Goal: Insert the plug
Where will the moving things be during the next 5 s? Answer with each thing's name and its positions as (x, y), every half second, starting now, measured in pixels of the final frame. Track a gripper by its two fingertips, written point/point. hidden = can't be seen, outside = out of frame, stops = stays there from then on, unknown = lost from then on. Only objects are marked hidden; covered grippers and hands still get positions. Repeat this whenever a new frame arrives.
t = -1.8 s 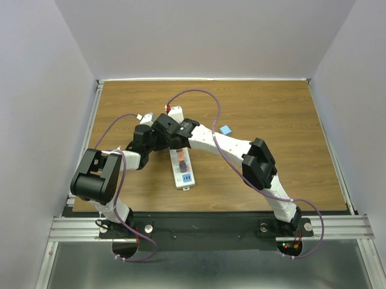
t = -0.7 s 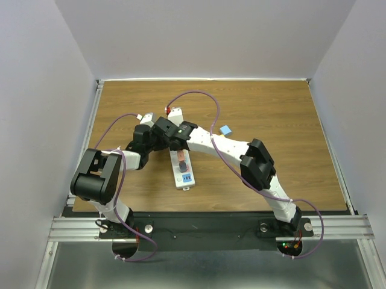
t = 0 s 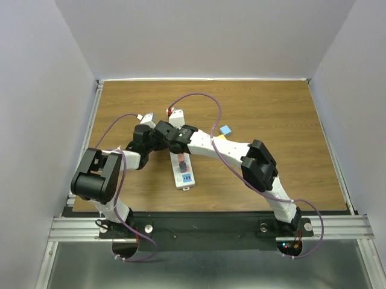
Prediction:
robot's right gripper: (177, 146)/(183, 145) (177, 146)/(183, 145) (176, 145)/(182, 144) (177, 143)/(183, 143) (178, 143)/(183, 142) (179, 143)/(185, 142) (178, 139)/(184, 138) (175, 136)/(180, 135) stops

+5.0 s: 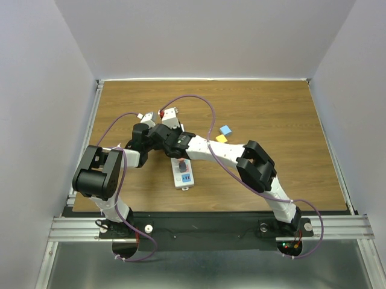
robot's left gripper: (168, 140)/(172, 139) (168, 140)/(172, 139) (168, 140)/(173, 139) (168, 139)/(173, 139) (168, 139)/(173, 139) (168, 139)/(173, 139) (168, 139)/(173, 139) (168, 139)/(173, 139) (168, 139)/(173, 139) (163, 138)/(174, 137) (152, 132)/(164, 129)
robot's right gripper: (177, 136)/(182, 134) (177, 133)/(182, 132) (175, 133)/(180, 131) (176, 135)/(182, 134) (177, 137)/(182, 136) (177, 141)/(182, 140) (177, 140)/(182, 139) (177, 140)/(182, 139) (177, 140)/(182, 140) (180, 145)/(197, 141) (202, 144)/(221, 141)

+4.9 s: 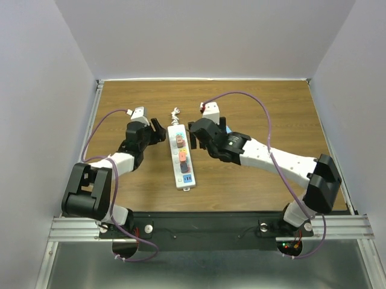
white power strip: (182, 157) (183, 157) (184, 157) (186, 157) (189, 158) stops
brown plug: (180, 141) (185, 142) (189, 143) (194, 143) hidden (198, 146) hidden hidden hidden hidden hidden
robot's left gripper: (153, 133)/(165, 130) (151, 133)/(163, 130) (155, 137)/(167, 135) (180, 137)/(191, 138) (168, 124)/(181, 125) (211, 123)/(225, 128) (215, 139)/(227, 144) (219, 141)/(232, 147) (221, 141)/(233, 147) (221, 141)/(233, 147) (219, 144)/(230, 150)
robot's right gripper: (196, 136)/(216, 133) (207, 165)/(223, 161) (195, 176)/(211, 170) (178, 182)/(193, 175) (196, 146)/(214, 142) (252, 117)/(268, 122) (265, 109)/(280, 117) (262, 113)/(277, 120) stops

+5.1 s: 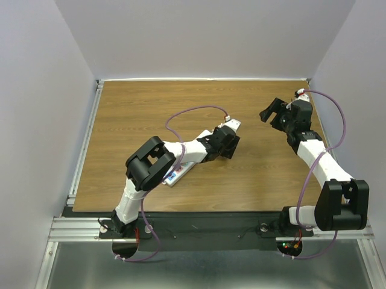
yellow plug: hidden hidden (230, 154) (227, 160) (226, 163) (225, 163) (221, 152) (213, 141) (210, 145) (209, 145) (207, 150)
robot's left gripper: (220, 145)/(231, 151) (221, 146)/(229, 151) (222, 147)/(227, 155) (218, 161)/(223, 170) (219, 161)/(223, 171) (217, 159)/(223, 169) (199, 151)/(214, 166) (206, 149)/(218, 157) (207, 142)/(216, 148) (214, 144)/(217, 147) (207, 150)/(212, 154)
robot's right gripper: (261, 113)/(275, 120) (256, 114)/(270, 120) (241, 130)/(250, 133) (223, 149)/(227, 149) (218, 158)/(220, 159) (218, 158)/(219, 158) (216, 147)/(218, 148) (210, 129)/(211, 128) (207, 138)/(207, 136) (207, 139)/(207, 137) (206, 130)/(212, 125)

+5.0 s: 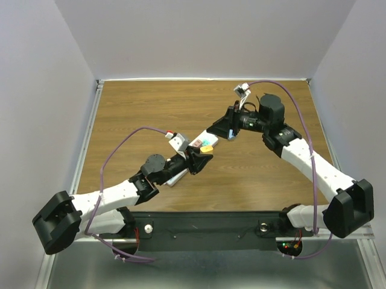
yellow plug: (207, 150) (205, 151) (203, 151) hidden hidden (208, 138) hidden hidden hidden hidden hidden
robot's left gripper: (207, 150)/(212, 154) (201, 148)/(207, 153) (203, 149)/(209, 154) (202, 151)/(208, 155) (198, 150)/(208, 157) (182, 149)/(199, 158) (169, 155)/(187, 158) (170, 158)/(187, 160) (171, 159)/(188, 162) stops
robot's right gripper: (206, 130)/(212, 125) (210, 137)/(218, 133) (197, 152)/(207, 146) (197, 154)/(204, 150) (199, 154)/(205, 151) (205, 138)/(212, 135) (198, 134)/(204, 129) (201, 134)/(207, 129) (201, 136)/(207, 131) (200, 138)/(205, 133) (200, 140)/(205, 134)

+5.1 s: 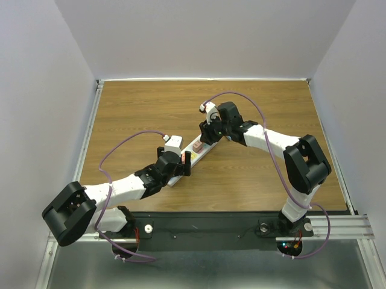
blue plug: (230, 134) (230, 134) (230, 134) (230, 134) (230, 134) (230, 134) (230, 134) (230, 135) (232, 140) (233, 147) hidden
brown plug: (198, 146) (198, 146) (198, 146) (198, 146) (198, 146) (198, 146) (198, 146) (199, 147) (200, 152) stops
robot's right gripper: (200, 140)/(206, 134) (200, 140)/(205, 134) (200, 140)/(205, 134) (200, 140)/(205, 135) (200, 141)/(205, 135) (199, 140)/(204, 134) (200, 141)/(205, 136) (200, 140)/(205, 135) (202, 145)/(207, 140) (207, 150)/(213, 145) (205, 150)/(211, 146)

